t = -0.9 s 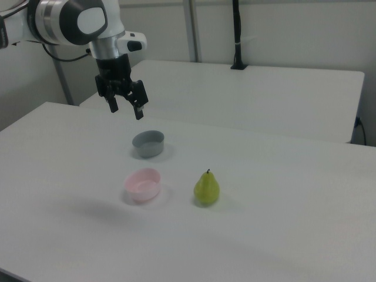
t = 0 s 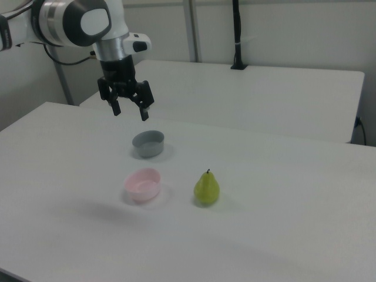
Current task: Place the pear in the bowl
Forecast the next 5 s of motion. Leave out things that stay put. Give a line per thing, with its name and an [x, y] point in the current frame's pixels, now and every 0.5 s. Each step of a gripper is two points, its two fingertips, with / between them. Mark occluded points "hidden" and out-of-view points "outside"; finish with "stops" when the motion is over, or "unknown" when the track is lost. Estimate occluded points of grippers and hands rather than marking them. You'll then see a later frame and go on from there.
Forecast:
green pear: [207, 189] [207, 189] [207, 189] [207, 189] [207, 189] [205, 180] [201, 162] [181, 149] [154, 138] [139, 146] [136, 158]
gripper: [145, 119]/[120, 115] [178, 137]/[150, 132] [200, 168]/[173, 163] [218, 187]/[192, 181] [222, 193]/[196, 188] [220, 194]/[200, 190] [217, 176]/[196, 172] [203, 145]/[181, 142] [169, 140]/[149, 138] [145, 149]/[125, 147] [148, 168]/[128, 166]

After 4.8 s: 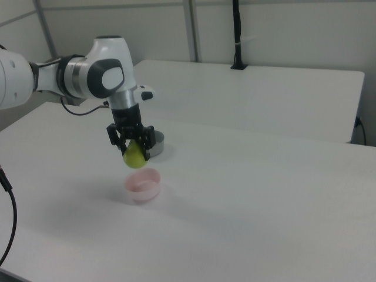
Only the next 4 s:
green pear: [135, 154] [137, 161] [138, 169] [139, 175] [140, 177] [140, 179] [141, 182] stops
gripper: [147, 158]/[127, 157] [149, 174]/[129, 172] [150, 177]/[131, 176] [152, 180]/[132, 178] [152, 181]/[132, 179] [155, 176]/[131, 174] [153, 154]/[127, 153] [141, 127]/[115, 125] [140, 117]/[115, 114]

